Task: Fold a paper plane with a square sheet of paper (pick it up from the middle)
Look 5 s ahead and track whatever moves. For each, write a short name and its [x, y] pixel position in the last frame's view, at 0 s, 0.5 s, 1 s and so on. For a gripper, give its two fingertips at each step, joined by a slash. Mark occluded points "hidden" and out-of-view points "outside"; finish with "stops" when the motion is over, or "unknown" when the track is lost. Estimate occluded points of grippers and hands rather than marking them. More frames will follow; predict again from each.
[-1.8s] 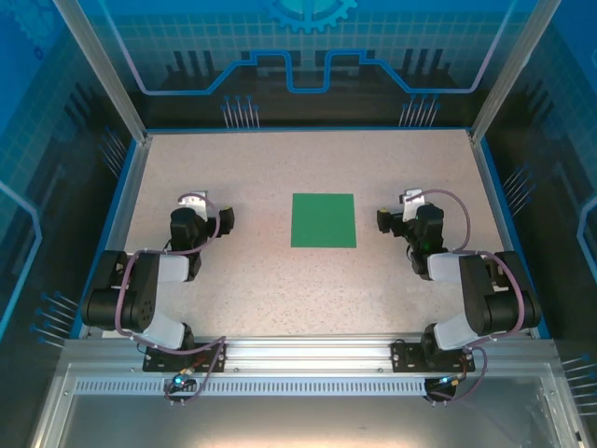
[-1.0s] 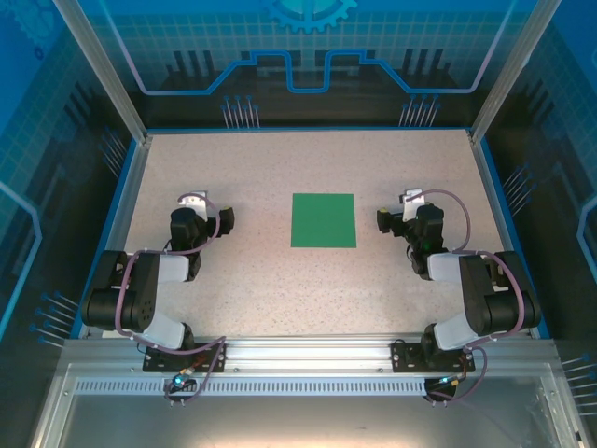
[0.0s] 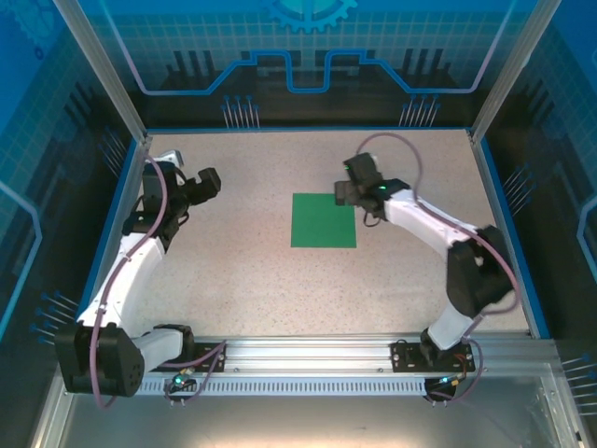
green paper sheet: [324, 220] [319, 225] [317, 239] [321, 266] [321, 270] [321, 270] [321, 270] [321, 270] [321, 269] [319, 267] [308, 254]
robot's left gripper: [180, 187]/[211, 175] [186, 199]/[216, 186] [189, 200]/[219, 188] [193, 204]/[222, 191] [196, 210]/[223, 194] [197, 212]/[223, 195] [198, 214]/[224, 197] [200, 216]/[226, 198] [201, 216]/[226, 199] [201, 217]/[226, 199] [217, 226]/[240, 209]
robot's right gripper: [345, 192]/[378, 190] [310, 221]/[340, 215] [305, 252]/[333, 240] [308, 278]/[339, 268] [301, 266]/[332, 257] [300, 272]/[329, 261] [300, 270]/[330, 258] [304, 276]/[334, 264] [306, 275]/[330, 266] [312, 271]/[326, 266] [304, 244]/[310, 245]

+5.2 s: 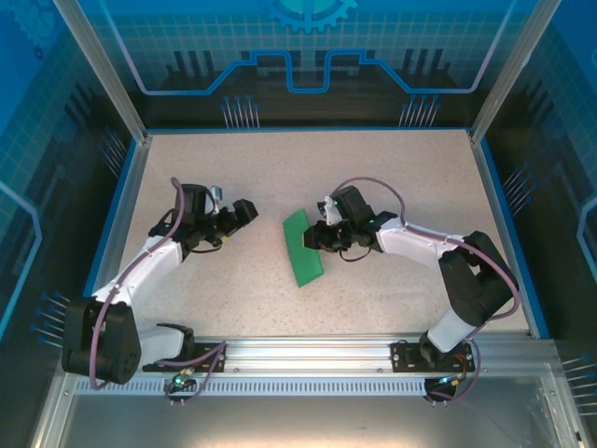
green paper sheet: [303, 247] [311, 254] [312, 256] stops
robot's left gripper: [234, 230]/[255, 213] [275, 241]/[291, 230] [297, 246]/[304, 241] [302, 247]/[306, 245] [303, 246]/[306, 244] [301, 245]/[307, 241] [300, 243]/[306, 239] [301, 243]/[305, 240] [301, 243]/[304, 241] [297, 241]/[299, 240] [298, 245]/[300, 243]
robot's right gripper: [303, 243]/[309, 245] [313, 250]/[319, 251] [318, 256]/[326, 258] [315, 255]/[327, 258] [319, 259]/[332, 261] stops

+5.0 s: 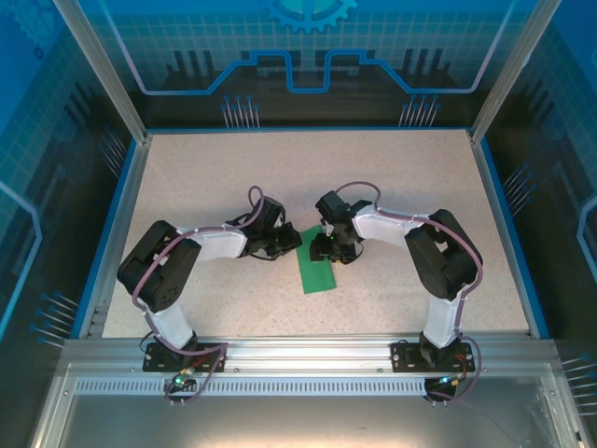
robot's right gripper: [317, 261]/[334, 262] [317, 261]/[334, 262] [315, 260]/[333, 261] [309, 247]/[317, 247] [318, 263]/[322, 263] [318, 260]/[322, 261] [323, 272]/[326, 273] [330, 283]/[334, 283] [333, 283]/[335, 283] [323, 256]/[325, 257] [324, 247]/[325, 248]

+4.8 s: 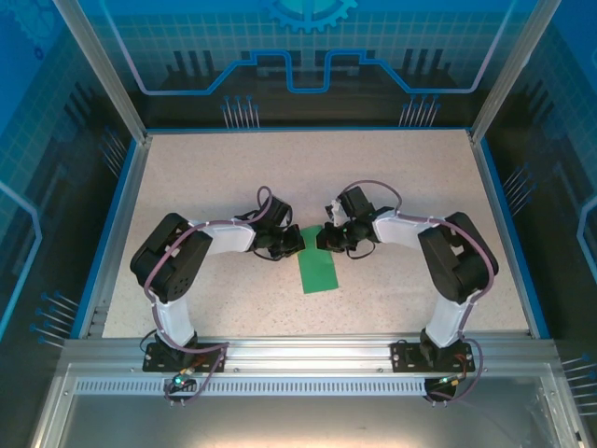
robot's left gripper: [301, 250]/[302, 249] [301, 250]/[302, 249] [301, 250]/[302, 250] [301, 250]/[302, 249] [301, 250]/[302, 249] [301, 250]/[302, 249] [301, 248]/[303, 248] [322, 226]/[323, 225] [320, 233]/[321, 233] stops
robot's right gripper: [317, 246]/[318, 247] [323, 244]/[324, 244] [319, 234]/[320, 235] [317, 224]/[318, 224] [319, 227]/[321, 228] [325, 257]/[327, 258] [326, 261]/[327, 261] [322, 260]/[323, 260] [321, 260]/[323, 260] [317, 249]/[319, 250] [316, 249]/[318, 250]

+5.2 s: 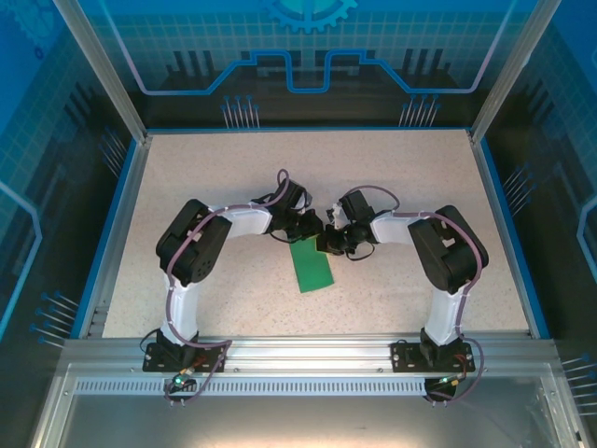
robot's left gripper: [319, 234]/[322, 232] [318, 236]/[319, 236] [317, 236]/[318, 235] [317, 236]/[318, 235] [317, 236]/[318, 235] [317, 235]/[318, 235] [321, 235]/[324, 234] [319, 237]/[321, 236] [317, 228]/[319, 228] [313, 223]/[316, 222] [271, 204]/[287, 198]
robot's right gripper: [316, 249]/[318, 250] [316, 250]/[318, 250] [321, 261]/[323, 261] [329, 278]/[331, 279] [328, 274]/[330, 275] [320, 262]/[321, 263] [321, 268]/[323, 268] [322, 269]/[323, 269] [323, 272]/[325, 272] [327, 278]/[329, 278] [308, 249]/[318, 247]

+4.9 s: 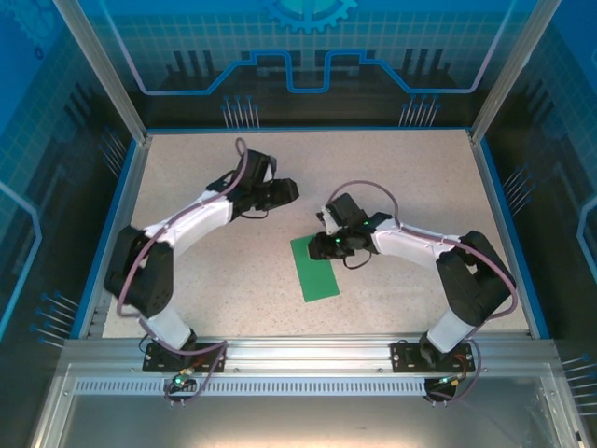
robot's left gripper: [281, 199]/[295, 194] [244, 234]/[269, 221] [248, 245]/[273, 231] [269, 259]/[292, 247] [271, 267]/[291, 255] [276, 266]/[292, 255] [294, 277]/[307, 270] [301, 283]/[316, 277] stops
robot's right gripper: [312, 254]/[321, 253] [307, 249]/[319, 247] [313, 239]/[325, 240] [310, 239]/[329, 237] [304, 249]/[328, 242] [310, 247]/[328, 243] [315, 244]/[329, 243] stops

